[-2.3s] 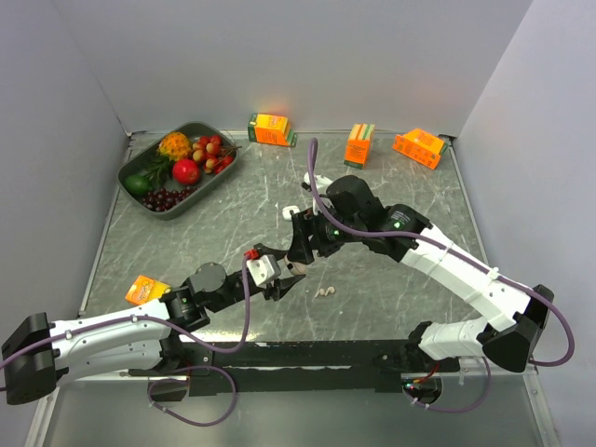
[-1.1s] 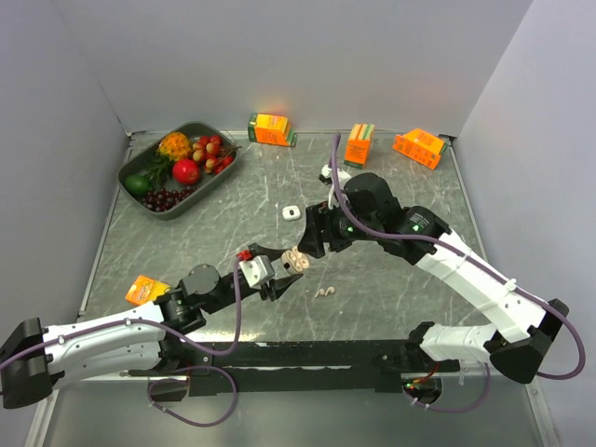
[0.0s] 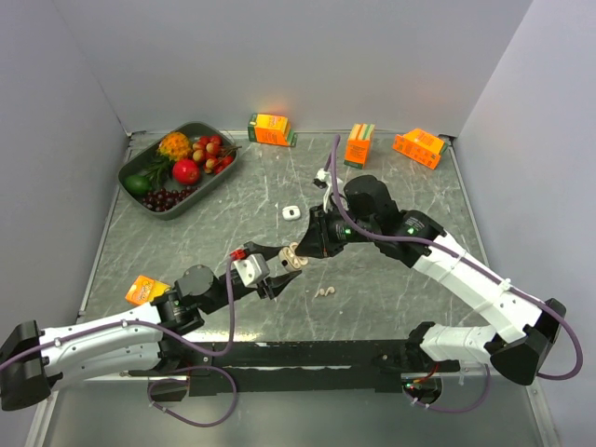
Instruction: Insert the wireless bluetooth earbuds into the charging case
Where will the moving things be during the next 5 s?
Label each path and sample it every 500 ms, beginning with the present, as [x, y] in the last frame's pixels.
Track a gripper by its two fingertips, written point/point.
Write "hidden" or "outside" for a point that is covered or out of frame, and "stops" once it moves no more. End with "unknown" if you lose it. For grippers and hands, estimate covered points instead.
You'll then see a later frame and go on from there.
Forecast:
beige earbud charging case: [293, 258] [301, 252] [318, 252] [311, 277] [306, 282] [303, 284] [304, 285] [303, 284] [300, 280] [287, 273] [274, 269]
robot's left gripper: [290, 250]/[301, 270] [279, 242]/[300, 275] [289, 251]/[304, 285] [298, 266]/[305, 296] [304, 280]/[307, 304] [305, 285]/[306, 302] [305, 288]/[306, 298] [306, 287]/[306, 297] [304, 283]/[305, 293] [284, 278]/[286, 287] [280, 277]/[284, 285]
robot's right gripper: [297, 251]/[299, 249] [305, 246]/[307, 243] [322, 244]/[324, 241] [310, 270]/[311, 265] [305, 274]/[306, 269] [303, 275]/[303, 271] [302, 277]/[303, 272] [302, 276]/[303, 272] [302, 270]/[307, 251] [324, 259]/[343, 250] [327, 286]/[342, 285]

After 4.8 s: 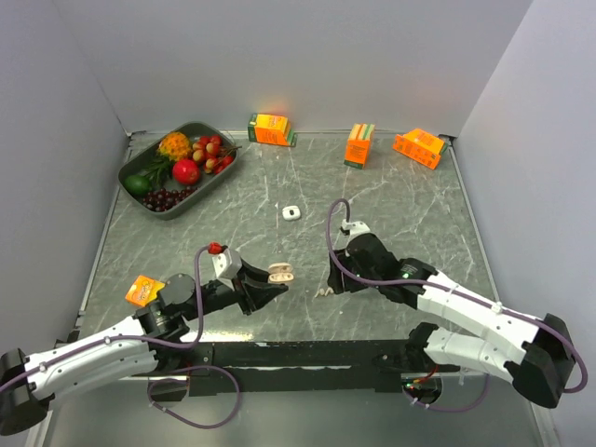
beige earbud charging case: [280, 273] [266, 264] [264, 262] [264, 262] [264, 262] [264, 263] [264, 262] [267, 260] [271, 259] [280, 258] [289, 260]
beige wireless earbud: [330, 291] [330, 291] [330, 291] [330, 291] [330, 291] [329, 290] hidden hidden hidden [318, 242] [303, 251]
robot's left gripper: [284, 279]/[287, 286] [271, 268]/[275, 275] [268, 265]/[272, 271] [269, 266]/[273, 273] [269, 267]/[274, 274] [270, 268]/[274, 274] [269, 267]/[274, 273] [270, 264]/[275, 271] [276, 261]/[281, 269] [284, 261]/[288, 270] [293, 263]/[297, 272]
robot's right gripper: [329, 282]/[346, 277] [331, 292]/[345, 296] [329, 284]/[343, 291] [327, 285]/[339, 291] [327, 286]/[336, 291] [328, 288]/[334, 291] [331, 275]/[336, 278] [337, 239]/[342, 239] [331, 229]/[336, 228] [318, 243]/[321, 239] [300, 252]/[304, 248]

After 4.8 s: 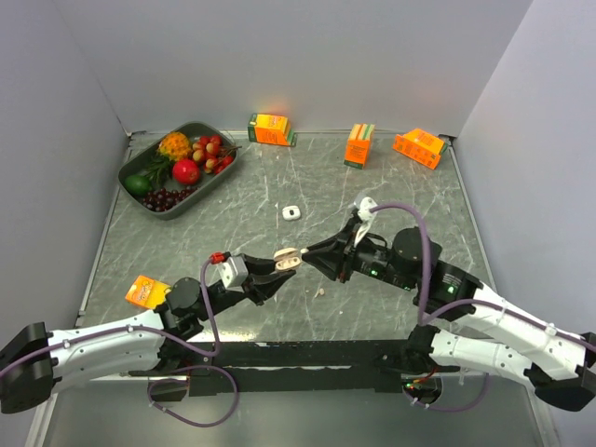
robot's right gripper: [303, 253]/[306, 248] [301, 252]/[305, 247] [300, 251]/[304, 246] [302, 250]/[306, 246] [303, 250]/[308, 245] [304, 248]/[308, 244] [302, 250]/[307, 246] [301, 252]/[307, 246] [295, 259]/[309, 246] [301, 250]/[324, 231] [319, 239]/[327, 235]

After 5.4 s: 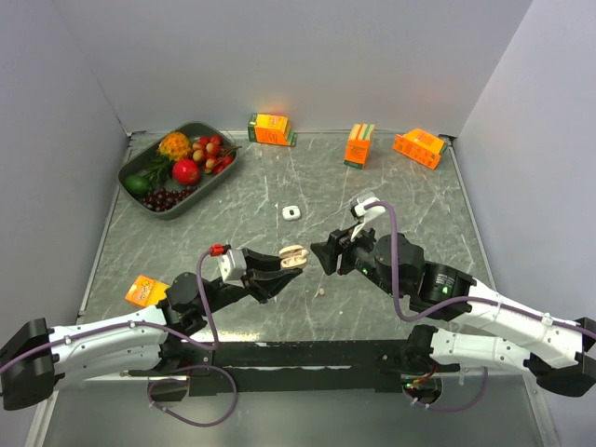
robot's right gripper: [312, 244]/[329, 235] [309, 248]/[326, 237] [308, 250]/[325, 238] [302, 255]/[319, 242] [311, 243]/[329, 232] [310, 244]/[328, 233] [308, 248]/[325, 236] [308, 249]/[325, 238] [306, 255]/[323, 243] [299, 255]/[317, 242] [306, 251]/[325, 237]

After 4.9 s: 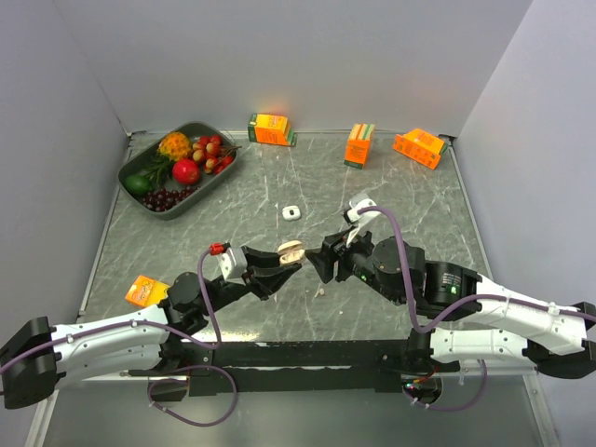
beige earbud charging case: [291, 252] [291, 253] [291, 253] [279, 252] [263, 251] [256, 251] stops
beige wireless earbud: [299, 253] [298, 255] [298, 256] [286, 254] [271, 251] [264, 251] stops
robot's left gripper: [297, 256]/[301, 265] [297, 257]/[301, 266] [297, 258]/[302, 267] [278, 251]/[284, 258] [267, 253]/[273, 260] [262, 254]/[268, 261] stops
robot's right gripper: [306, 251]/[325, 238] [304, 252]/[323, 239] [299, 254]/[319, 239] [323, 247]/[343, 241] [312, 293]/[331, 293] [314, 290]/[330, 293] [315, 286]/[330, 288] [316, 288]/[329, 290] [317, 289]/[325, 291] [319, 289]/[323, 290] [325, 279]/[329, 279]

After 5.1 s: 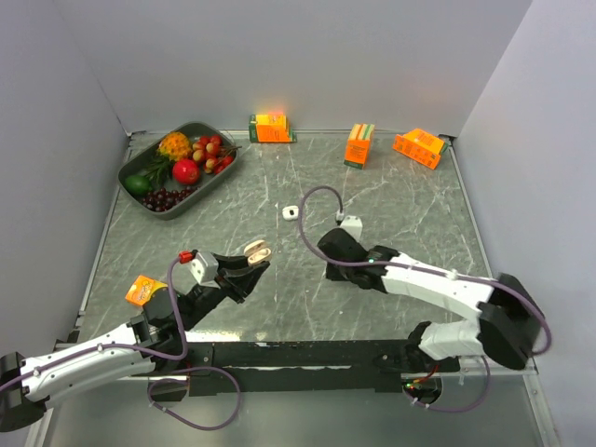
beige earbud charging case: [258, 251] [272, 254] [288, 248] [300, 240] [306, 237] [309, 233] [293, 236] [244, 227] [227, 231] [217, 232] [216, 232]
beige wireless earbud: [265, 251] [279, 255] [296, 249] [308, 242] hidden hidden [301, 237] [251, 226] [235, 231] [225, 230] [224, 230]
beige wireless earbud: hidden [325, 232] [322, 227] [318, 223] [316, 224] [313, 229] [303, 233] [262, 218] [262, 217] [262, 217] hidden
robot's left gripper: [263, 255]/[269, 262] [275, 258]/[281, 264] [291, 251]/[296, 258] [306, 246]/[310, 254] [310, 243]/[315, 251] [315, 239]/[319, 246] [298, 242]/[303, 248] [245, 230]/[252, 233] [234, 236]/[241, 238] [223, 236]/[231, 237] [222, 236]/[230, 237]
robot's right gripper: [329, 269]/[333, 269] [331, 228]/[335, 227] [322, 230]/[325, 227] [321, 219]/[323, 217] [313, 223]/[314, 222] [313, 225]/[313, 225] [363, 188]/[364, 188] [297, 217]/[311, 213] [253, 207]/[270, 204] [255, 203]/[269, 205] [254, 218]/[268, 220]

